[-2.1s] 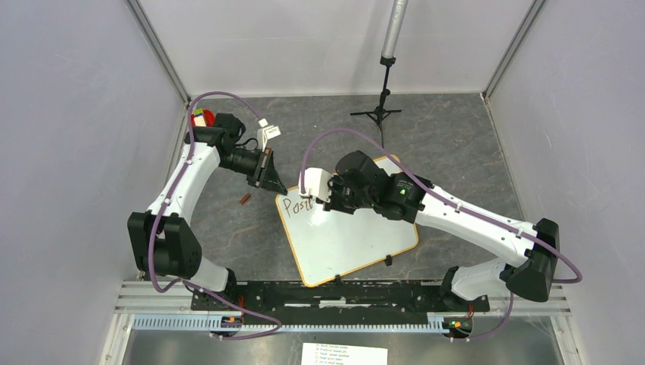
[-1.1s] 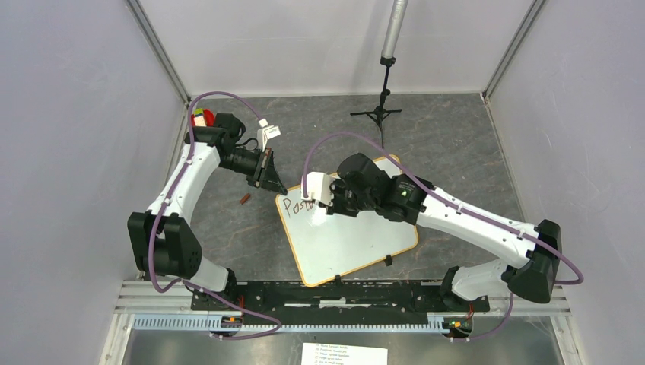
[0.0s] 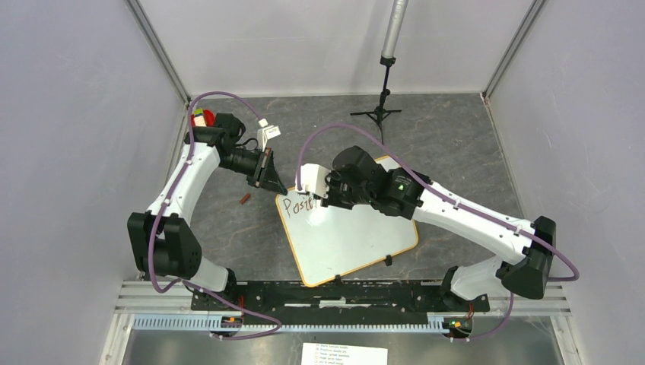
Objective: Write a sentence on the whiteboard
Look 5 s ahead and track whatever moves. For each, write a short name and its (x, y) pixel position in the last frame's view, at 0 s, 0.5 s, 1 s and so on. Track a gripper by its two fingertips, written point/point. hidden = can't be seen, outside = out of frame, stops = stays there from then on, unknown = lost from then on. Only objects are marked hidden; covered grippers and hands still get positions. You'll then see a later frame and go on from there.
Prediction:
white marker pen: (317, 199) (317, 200) (327, 200) (328, 203) (327, 205) (330, 209) (333, 208) stops
robot's right gripper: (326, 193)/(326, 192) (327, 193)/(328, 192) (330, 191)/(330, 190) (333, 198)/(333, 196) (332, 198)/(332, 196) (337, 205)/(338, 203) (336, 198)/(337, 196) (337, 196)/(337, 195) (338, 195)/(338, 193) (341, 194)/(341, 192) (341, 203)/(341, 202)

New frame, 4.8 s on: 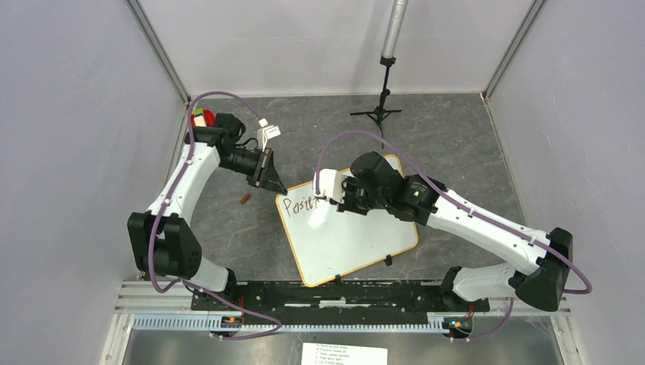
white marker pen: (336, 204) (336, 203) (332, 196) (331, 196) (337, 195) (356, 183) (352, 190) (343, 196) (341, 193) (341, 188) (341, 186)
robot's right gripper: (340, 200)/(341, 198) (342, 199)/(342, 197) (339, 190)/(339, 188) (339, 190)/(339, 188) (338, 192)/(338, 191) (356, 182)/(357, 180) (354, 190)/(354, 188) (343, 194)/(344, 192) (345, 190)/(346, 189) (348, 188)/(348, 187) (343, 184)/(344, 183)

